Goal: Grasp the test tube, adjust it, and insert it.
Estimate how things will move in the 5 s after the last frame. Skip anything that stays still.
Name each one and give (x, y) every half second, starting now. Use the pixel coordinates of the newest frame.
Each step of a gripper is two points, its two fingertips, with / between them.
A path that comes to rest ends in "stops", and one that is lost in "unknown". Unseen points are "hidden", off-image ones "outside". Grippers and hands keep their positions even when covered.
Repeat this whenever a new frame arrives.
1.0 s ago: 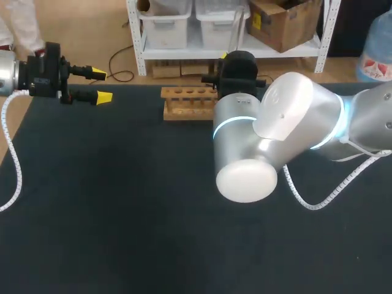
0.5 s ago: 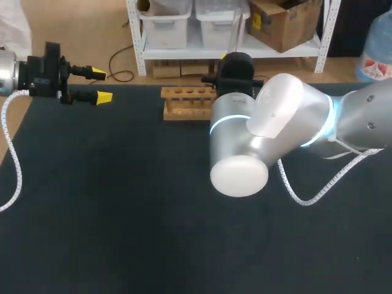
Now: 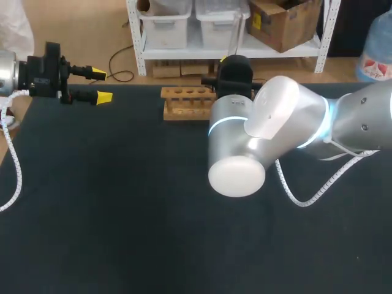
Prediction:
clear glass test tube: (232, 50) (232, 53) (230, 58) (228, 64) (227, 68) (227, 77) (227, 81) stops
robot's right gripper: (227, 60)/(235, 61) (227, 62)/(234, 63) (225, 67)/(232, 68) (224, 74)/(232, 75) (222, 80)/(230, 80) (220, 81)/(232, 81) (218, 79)/(233, 80) (218, 73)/(235, 73) (216, 68)/(241, 67) (217, 65)/(250, 62) (220, 61)/(252, 57)

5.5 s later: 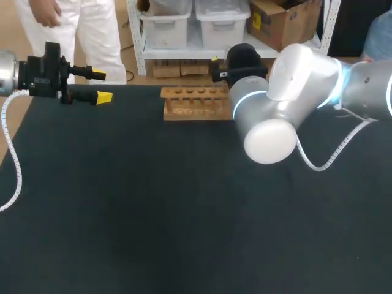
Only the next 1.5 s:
robot's right gripper: (217, 58)/(249, 54) (216, 56)/(248, 51) (215, 60)/(248, 56) (207, 68)/(241, 65)

